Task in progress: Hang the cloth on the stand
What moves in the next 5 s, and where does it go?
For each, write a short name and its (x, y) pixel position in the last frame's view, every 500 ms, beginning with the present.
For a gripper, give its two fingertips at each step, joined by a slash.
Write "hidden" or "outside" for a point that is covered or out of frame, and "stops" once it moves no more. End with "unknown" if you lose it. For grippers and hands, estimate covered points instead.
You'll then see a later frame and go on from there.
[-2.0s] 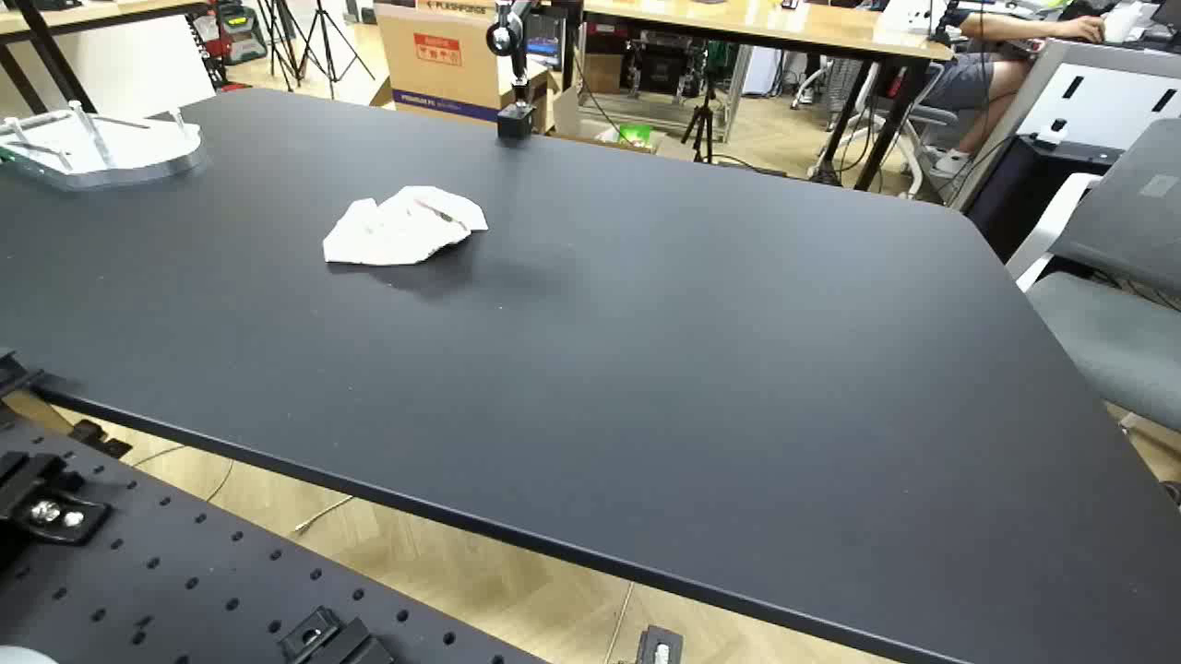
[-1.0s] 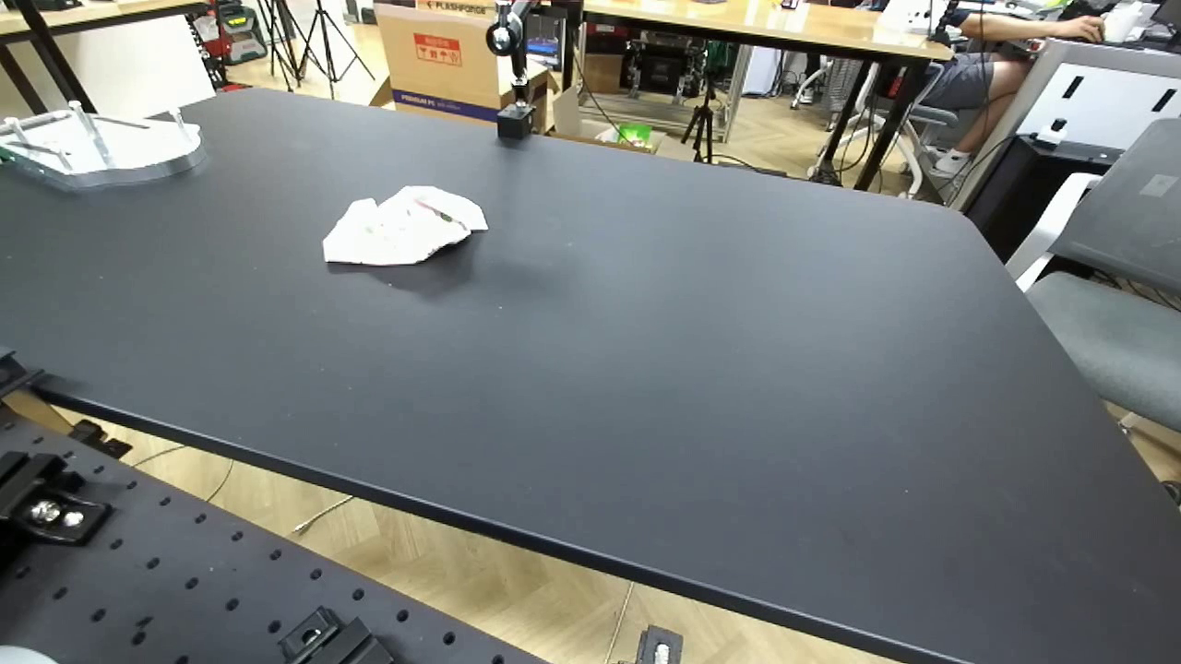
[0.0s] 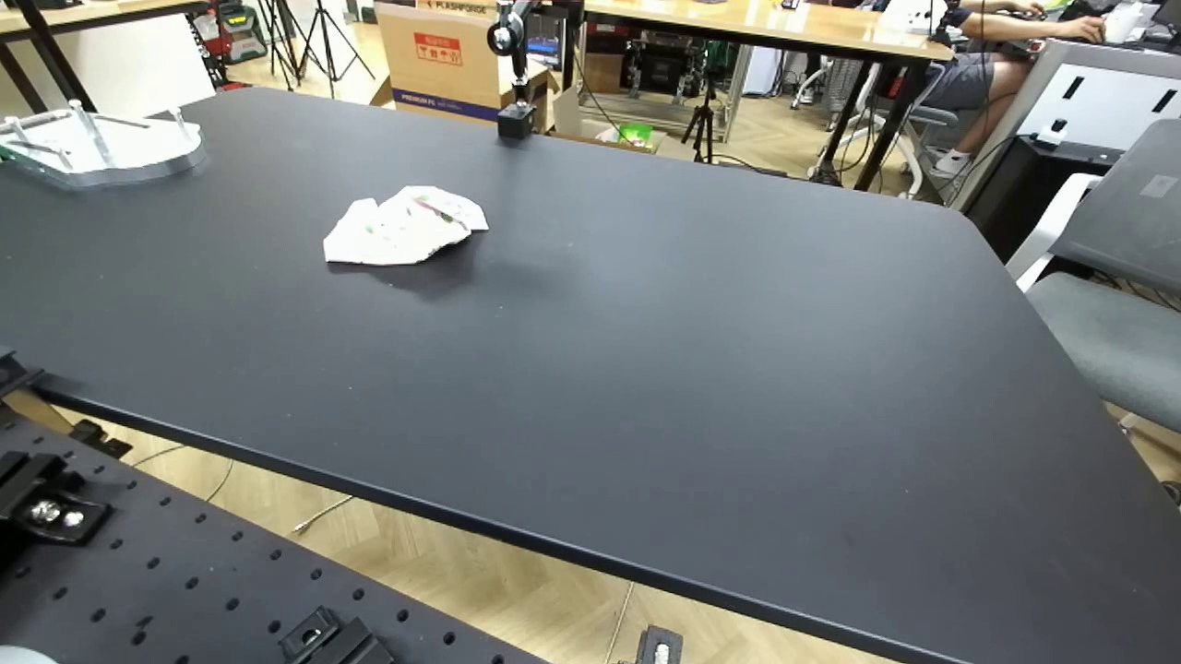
white patterned cloth: (404, 227) (404, 227) (404, 227) (404, 227) (403, 229) (403, 230) (403, 231) (404, 231) (407, 197) (411, 146) (415, 95)
black two-finger gripper: outside (320, 45)/(423, 43) (335, 81)/(435, 71) (352, 133)/(444, 116) (349, 167)/(429, 155) (346, 200)/(415, 194) (363, 214)/(410, 211) (395, 210)/(414, 208) outside outside outside

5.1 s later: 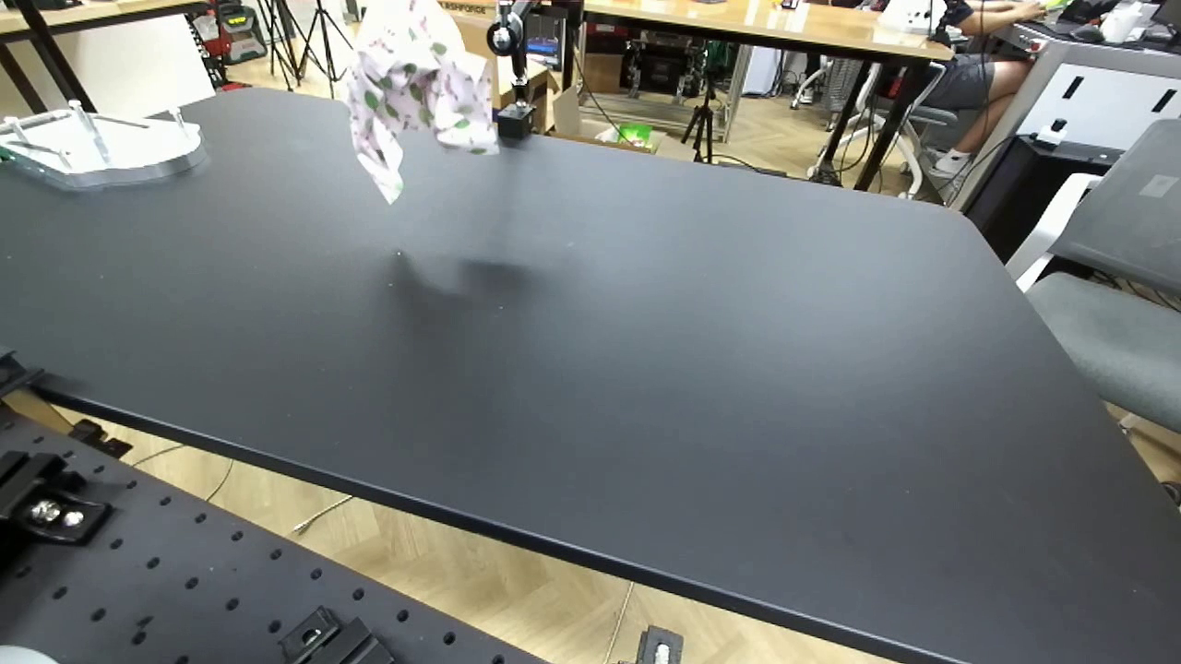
white patterned cloth: (415, 89) (436, 29) (448, 17) (468, 27) (487, 37) (503, 47) (463, 66) (501, 87) stops

